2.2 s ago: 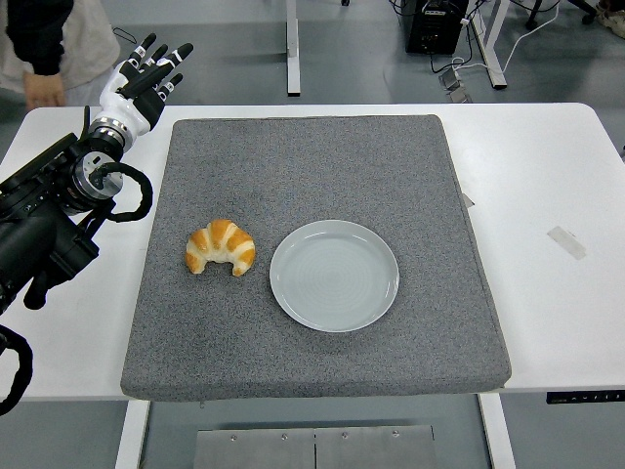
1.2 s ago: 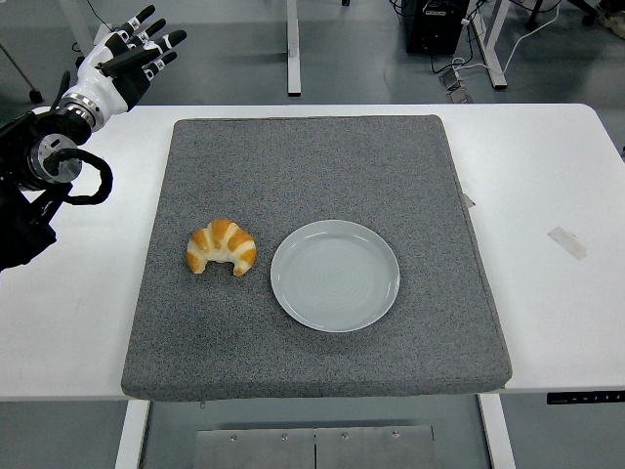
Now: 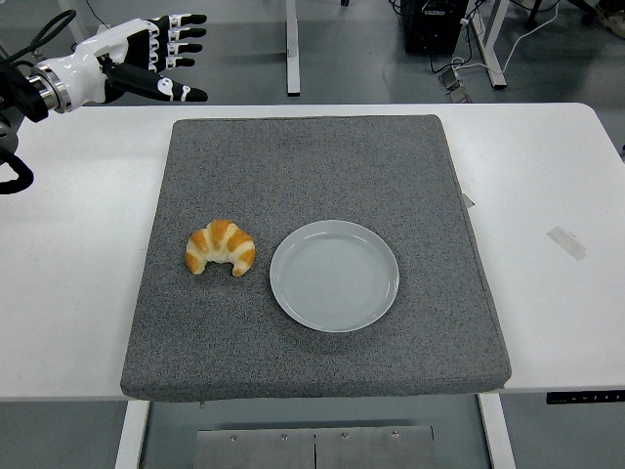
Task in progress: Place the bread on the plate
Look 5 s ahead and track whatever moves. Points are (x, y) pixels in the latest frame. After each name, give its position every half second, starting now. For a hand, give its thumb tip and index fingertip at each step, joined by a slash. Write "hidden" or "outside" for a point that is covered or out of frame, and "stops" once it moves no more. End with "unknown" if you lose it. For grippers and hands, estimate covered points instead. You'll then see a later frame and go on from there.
golden croissant: (221, 246) (221, 246) (221, 246) (221, 246) (221, 246) (221, 246) (220, 244) (221, 233) (231, 200) (255, 157) (286, 142)
white and black robot hand: (206, 97)/(205, 18) (206, 171)/(238, 94) (202, 229)/(259, 161) (196, 256)/(258, 197) (202, 259)/(261, 202) (208, 265)/(262, 217) (215, 260)/(254, 231) (220, 243)/(251, 222) (233, 207)/(262, 187) (257, 163)/(287, 141) (288, 149)/(319, 126)

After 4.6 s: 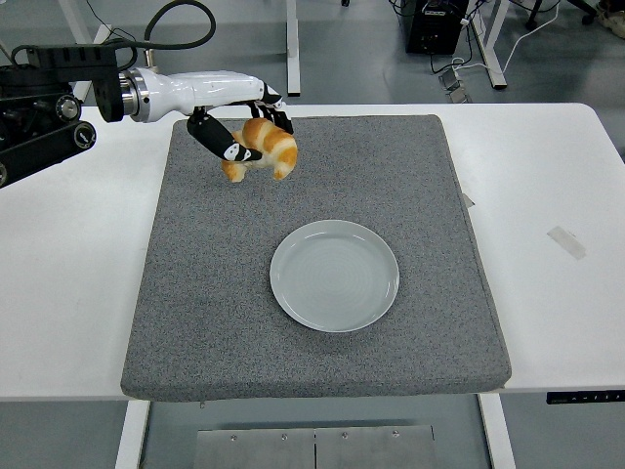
golden croissant: (260, 149) (292, 141) (338, 184) (343, 234) (330, 262) (330, 270) stops
white and black robot hand: (262, 155)/(292, 133) (294, 148)/(326, 126) (339, 190)/(374, 173) (345, 239)/(379, 225) (333, 267)/(365, 254) (333, 275)/(364, 263) (332, 277)/(364, 264) (326, 277)/(387, 232) (329, 207)/(361, 140) (311, 134)/(312, 56) (236, 58)/(201, 9)

